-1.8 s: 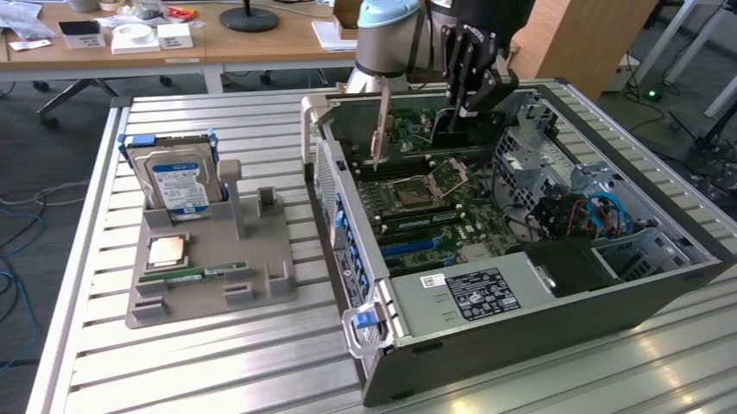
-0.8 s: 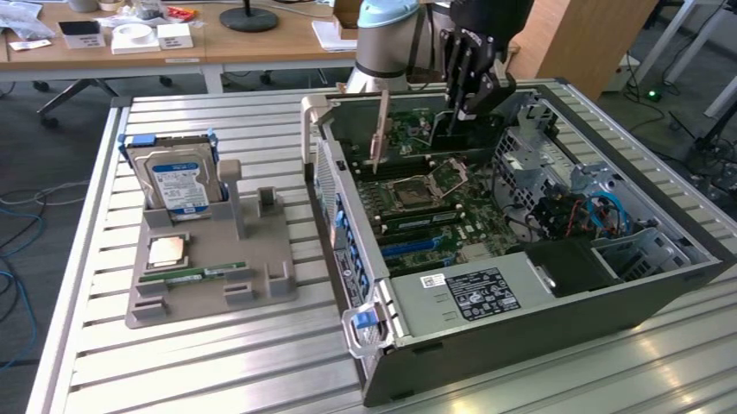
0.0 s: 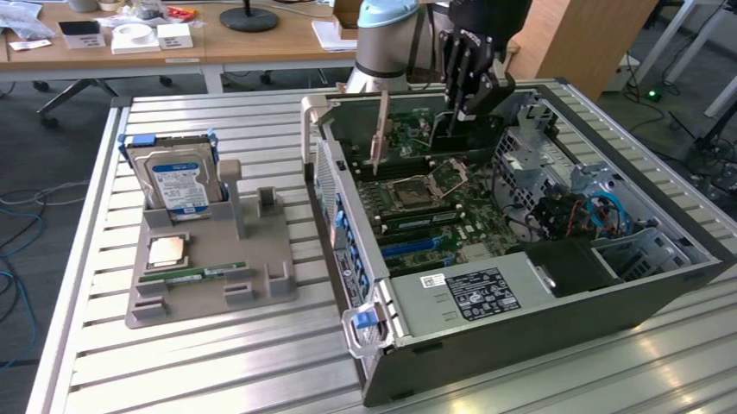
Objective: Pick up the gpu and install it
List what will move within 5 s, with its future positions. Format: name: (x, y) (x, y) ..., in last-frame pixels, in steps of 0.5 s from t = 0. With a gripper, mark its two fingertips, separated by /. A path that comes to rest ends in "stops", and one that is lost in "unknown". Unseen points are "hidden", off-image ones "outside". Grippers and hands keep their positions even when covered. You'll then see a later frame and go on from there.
green and black graphics card: (440, 133) (440, 134) (439, 135) (438, 137) (438, 139) (438, 139) (438, 140) (438, 141) (436, 146) stops
black robot gripper: (465, 121)/(462, 115) (465, 121)/(462, 115) (465, 123)/(462, 117) (465, 125)/(461, 119) (464, 127)/(461, 121) (464, 127)/(461, 121) (464, 127)/(461, 121) (464, 129)/(461, 123) (462, 134)/(459, 128) (461, 137)/(458, 132) (461, 140)/(457, 135)

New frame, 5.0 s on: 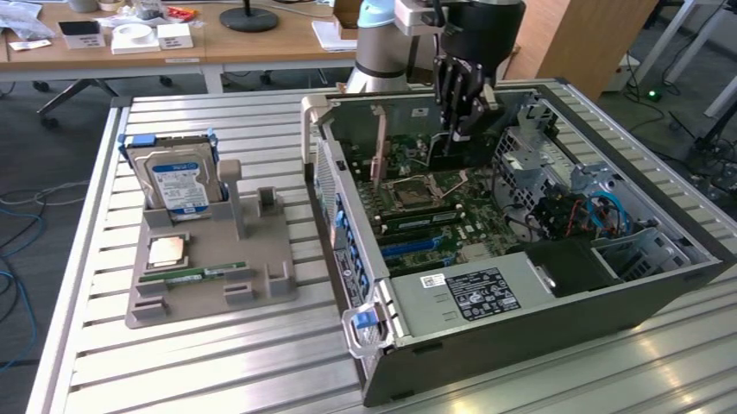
green and black graphics card: (434, 152) (434, 154) (434, 157) (434, 158) (434, 158) (435, 160) (436, 163) (436, 166) stops
black robot gripper: (461, 140)/(457, 135) (461, 143)/(457, 137) (461, 145)/(457, 140) (461, 146)/(457, 141) (461, 147)/(457, 141) (461, 148)/(458, 143) (462, 152)/(459, 146) (463, 155)/(459, 149) (464, 158)/(460, 152) stops

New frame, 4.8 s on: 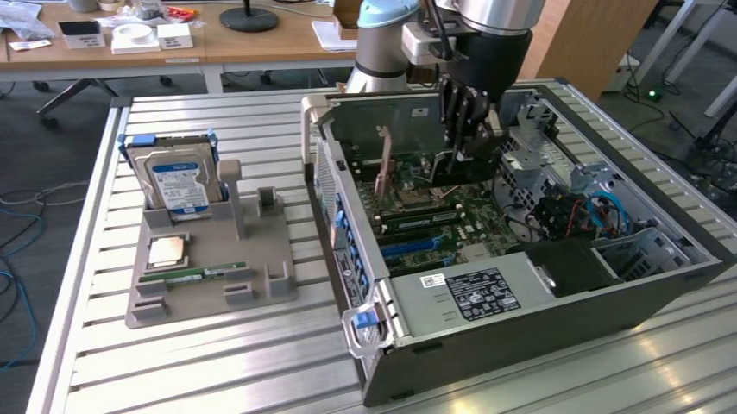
green and black graphics card: (438, 170) (437, 173) (436, 175) (436, 177) (435, 178) (434, 179) (434, 180) (433, 182) (432, 184) stops
black robot gripper: (464, 160)/(461, 154) (463, 163)/(459, 157) (462, 165)/(458, 159) (461, 167)/(457, 161) (460, 169)/(457, 163) (459, 170)/(456, 164) (459, 171)/(456, 165) (458, 173)/(455, 167) (458, 175)/(454, 170) (457, 178)/(453, 173) (456, 181)/(453, 176)

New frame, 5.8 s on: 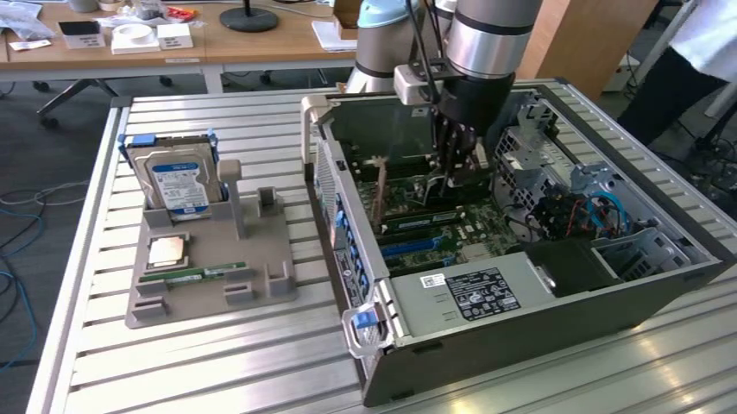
green and black graphics card: (431, 194) (430, 197) (430, 200) (430, 203) (430, 205) (430, 206) (430, 208) stops
black robot gripper: (455, 186)/(451, 181) (454, 189)/(451, 183) (454, 192)/(450, 186) (453, 195)/(450, 189) (453, 198)/(449, 192) (452, 199)/(448, 194) (451, 201)/(448, 195) stops

